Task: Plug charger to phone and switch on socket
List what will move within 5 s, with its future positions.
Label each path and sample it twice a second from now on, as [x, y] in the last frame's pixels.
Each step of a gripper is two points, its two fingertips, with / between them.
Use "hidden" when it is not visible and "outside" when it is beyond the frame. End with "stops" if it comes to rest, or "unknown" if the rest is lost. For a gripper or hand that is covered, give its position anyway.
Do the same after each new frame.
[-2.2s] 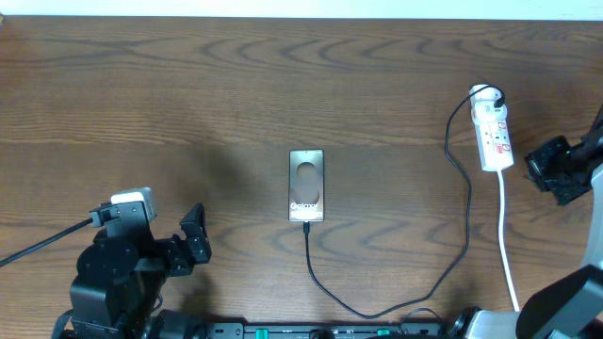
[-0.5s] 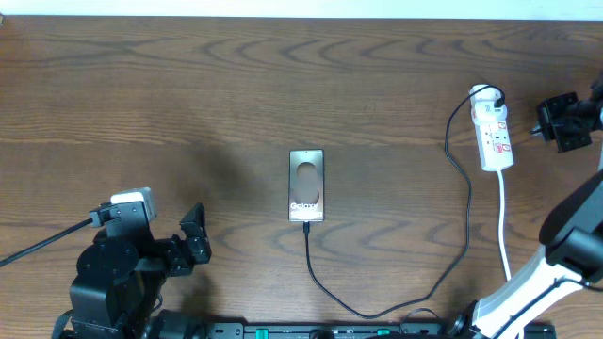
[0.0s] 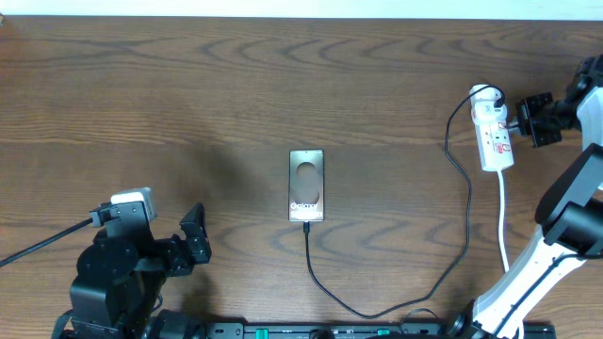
robot's right gripper: [510, 125]/[510, 125] [506, 120]/[506, 120] [502, 123]/[502, 123] [499, 122]/[499, 122] [597, 92]/[597, 92] outside outside outside outside outside outside

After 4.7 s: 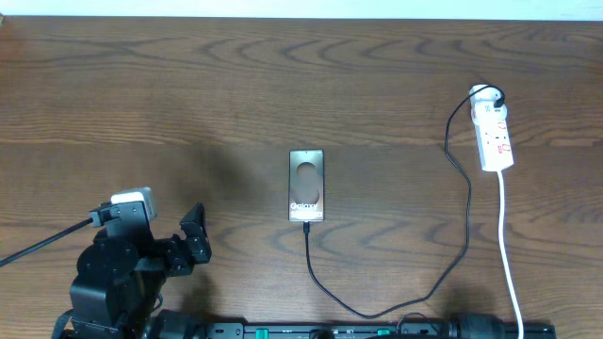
robot's right gripper: outside outside outside [555, 216]/[548, 230] [562, 215]/[562, 235] [501, 178]/[519, 182] [469, 179]/[495, 186] [442, 190]/[489, 194] [440, 192]/[492, 192] stops

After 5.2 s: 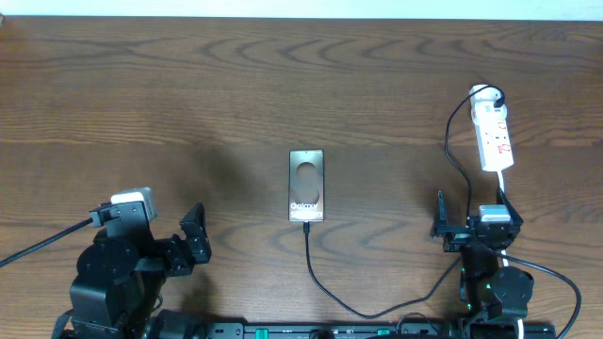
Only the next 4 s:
robot's left gripper: [144, 211]/[202, 205] [134, 215]/[192, 206] [140, 198]/[196, 195] [159, 190]/[209, 190] [165, 192]/[216, 196] stops

